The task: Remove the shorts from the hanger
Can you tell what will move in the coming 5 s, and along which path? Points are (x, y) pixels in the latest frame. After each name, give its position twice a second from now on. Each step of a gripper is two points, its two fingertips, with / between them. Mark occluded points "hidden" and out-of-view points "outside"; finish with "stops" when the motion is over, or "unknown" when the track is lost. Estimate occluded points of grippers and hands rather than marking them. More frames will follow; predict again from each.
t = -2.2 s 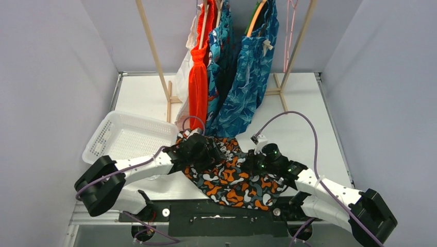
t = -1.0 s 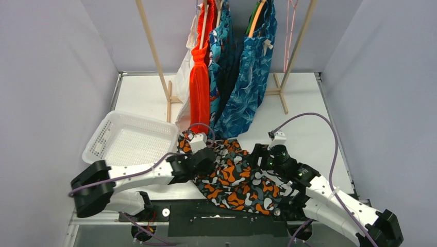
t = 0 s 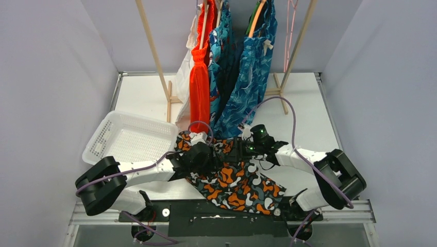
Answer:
orange camouflage shorts: (231, 175) (231, 175) (231, 175) (231, 176) (229, 178) (227, 181) (221, 173) (216, 165) (217, 169) (215, 170) (209, 168)
robot's left gripper: (213, 166)/(221, 164) (219, 158)/(230, 153) (223, 158)/(236, 153) (223, 159)/(237, 156) (223, 160)/(237, 160) (228, 160)/(228, 160) (215, 146)/(215, 146) (212, 144)/(212, 144) (219, 171)/(230, 175) (216, 174)/(231, 180) (228, 177)/(228, 178)
robot's right gripper: (227, 160)/(230, 160) (232, 172)/(234, 172) (231, 175)/(236, 173) (244, 162)/(255, 159) (265, 147)/(279, 152) (271, 144)/(286, 151) (271, 145)/(286, 152) (269, 144)/(284, 151) (268, 144)/(283, 151) (268, 144)/(284, 152) (274, 142)/(290, 152)

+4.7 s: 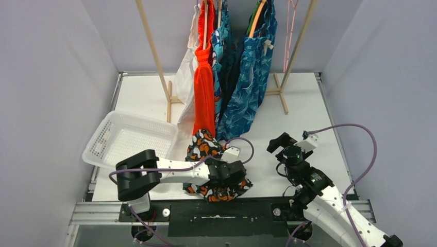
orange camouflage shorts: (214, 171) (206, 167) (194, 155) (163, 129) (138, 130) (133, 143) (130, 147) (130, 149) (131, 149) stops
robot's left gripper: (217, 175)/(229, 180) (221, 177)/(221, 177) (194, 152)/(194, 152) (156, 110)/(157, 110) (129, 118)/(129, 118) (124, 136)/(124, 135) (121, 138)/(121, 138) (129, 152)/(138, 143) (116, 132)/(128, 119) (141, 145)/(150, 135) (144, 132)/(154, 123)
robot's right gripper: (272, 141)/(288, 151) (274, 143)/(290, 153) (275, 143)/(290, 154) (274, 142)/(289, 153) (273, 143)/(289, 153) (271, 141)/(288, 150) (272, 139)/(289, 148) (273, 140)/(290, 149) (273, 141)/(290, 150) (272, 141)/(289, 150) (270, 127)/(288, 135)

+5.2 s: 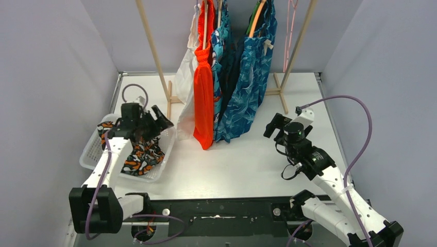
orange camouflage shorts: (135, 148) (138, 147) (145, 147) (152, 147) stops
white plastic basket: (128, 147) (134, 147) (142, 147) (149, 147) stops
blue leaf-print shorts: (247, 82) (247, 82) (247, 82) (247, 82) (247, 82) (247, 82) (247, 82) (249, 81) (254, 81) (262, 81) (268, 79)
orange hanger: (258, 18) (258, 18) (258, 18) (258, 18) (258, 18) (258, 18) (258, 18) (259, 18) (262, 18) (267, 18) (270, 19)
navy shorts: (234, 68) (234, 68) (234, 68) (234, 68) (234, 68) (234, 68) (234, 68) (236, 69) (241, 71) (248, 74) (249, 74)
robot's left gripper: (160, 132)/(172, 125) (188, 143)/(199, 139) (175, 137)/(190, 132) (154, 130)/(171, 125) (150, 138)/(168, 134) (152, 140)/(170, 137) (154, 142)/(171, 139) (154, 141)/(171, 138) (154, 142)/(172, 139) stops
robot's right gripper: (269, 126)/(288, 132) (270, 118)/(290, 124) (266, 106)/(286, 109) (253, 82)/(272, 81) (247, 64)/(263, 66) (248, 39)/(261, 43) (248, 27)/(258, 30) (246, 35)/(250, 36) (257, 36)/(259, 36) (264, 35)/(265, 35) (266, 33)/(267, 33)

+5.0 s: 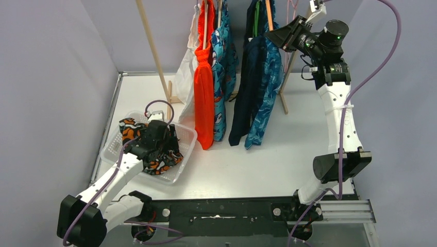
blue leaf-print shorts: (268, 79) (269, 79) (270, 90) (265, 122) (261, 136) (258, 147) (257, 149) (257, 150) (257, 151) (256, 153) (262, 168)
orange hanger: (270, 18) (270, 20) (275, 37) (271, 82) (263, 115) (256, 142) (254, 144) (253, 145) (253, 145) (253, 145) (264, 150)
navy shorts: (249, 74) (249, 74) (248, 74) (247, 73) (247, 73) (247, 72) (247, 69) (247, 67) (247, 67) (247, 67) (247, 63)
robot's left gripper: (156, 144)/(173, 141) (155, 141)/(172, 139) (152, 138)/(169, 135) (152, 138)/(169, 135) (158, 139)/(175, 136) (198, 141)/(208, 142) (229, 135)/(243, 139) (234, 125)/(243, 127) (242, 126)/(245, 128) (247, 127)/(247, 127) (250, 132)/(250, 132)
robot's right gripper: (266, 34)/(267, 34) (267, 36)/(268, 37) (272, 58)/(273, 58) (270, 104)/(271, 104) (266, 143)/(267, 143) (262, 161)/(263, 161) (259, 162)/(260, 162) (260, 161)/(260, 160) (260, 161)/(260, 161) (259, 159)/(260, 159) (269, 145)/(278, 142)

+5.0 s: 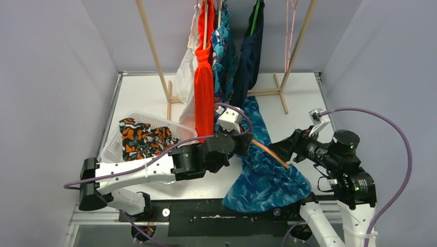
white plastic basket: (149, 147) (149, 147) (148, 147) (148, 147) (148, 147) (154, 152) (157, 153) (158, 154) (151, 154) (146, 152) (143, 151)
blue leaf-print shorts: (262, 169) (255, 167) (247, 164) (241, 158) (238, 145) (241, 156) (242, 159) (246, 162) (233, 161) (226, 159) (232, 160)
orange hanger: (265, 151) (248, 140) (232, 129) (219, 119) (213, 110) (226, 126) (235, 130) (241, 142) (221, 141) (217, 136) (232, 135)
robot's left gripper: (251, 132)/(251, 132) (237, 120)/(237, 120) (198, 111)/(198, 111) (204, 111)/(204, 111) (195, 90)/(195, 90) (218, 124)/(218, 124) (224, 124)/(224, 124) (239, 133)/(239, 133) (209, 135)/(209, 135) (208, 130)/(208, 130) (228, 124)/(228, 124)
robot's right gripper: (271, 144)/(280, 141) (300, 130)/(319, 131) (286, 138)/(303, 138) (271, 136)/(286, 137) (269, 127)/(286, 127) (264, 131)/(276, 131) (258, 140)/(272, 139) (273, 133)/(290, 136) (268, 140)/(284, 143) (261, 142)/(277, 144) (264, 134)/(275, 137)

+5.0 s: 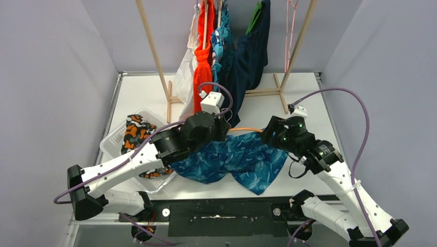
blue leaf-print shorts: (232, 160) (233, 159) (235, 157) (236, 155) (236, 157) (236, 157) (236, 157) (236, 157) (236, 157) (235, 154) (244, 154)
orange hanger: (232, 135) (236, 134) (242, 125) (244, 132) (241, 134) (242, 138) (239, 142) (240, 142) (240, 141) (250, 137) (274, 141)
robot's left gripper: (228, 124)/(228, 124) (229, 127)/(229, 127) (216, 113)/(216, 113) (217, 114)/(217, 114) (221, 118)/(221, 118) (222, 120)/(222, 120) (213, 120)/(222, 122) (182, 127)/(199, 125) (190, 134)/(191, 134) (213, 128)/(213, 128) (231, 129)/(231, 129)
robot's right gripper: (262, 135)/(275, 138) (277, 132)/(278, 132) (281, 132)/(282, 132) (296, 122)/(310, 128) (264, 122)/(278, 119) (253, 137)/(258, 134) (254, 143)/(255, 143) (255, 146)/(256, 145) (258, 144)/(259, 144) (270, 139)/(272, 138) (298, 145)/(299, 145)

